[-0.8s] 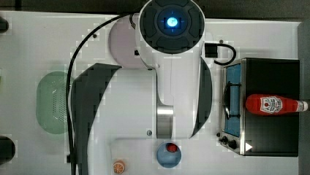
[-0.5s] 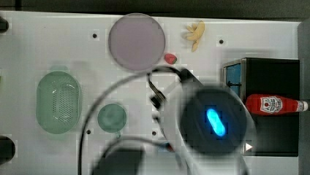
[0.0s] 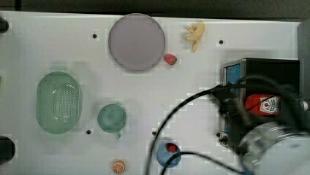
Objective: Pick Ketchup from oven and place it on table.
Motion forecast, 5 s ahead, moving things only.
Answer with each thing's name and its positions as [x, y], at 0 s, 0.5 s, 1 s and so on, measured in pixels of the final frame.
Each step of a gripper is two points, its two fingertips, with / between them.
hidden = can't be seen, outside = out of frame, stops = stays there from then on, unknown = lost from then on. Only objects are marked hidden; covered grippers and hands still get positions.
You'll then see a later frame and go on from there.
robot gripper: [242, 111]/[259, 133] [259, 101]/[268, 128] [274, 92]/[276, 123] [275, 91]/[277, 120] [274, 94]/[276, 116] [276, 91]/[278, 112] [276, 85]/[278, 107] [241, 79]/[245, 98] [206, 73]/[211, 89] [172, 68]/[179, 81] [171, 75]/[177, 88]

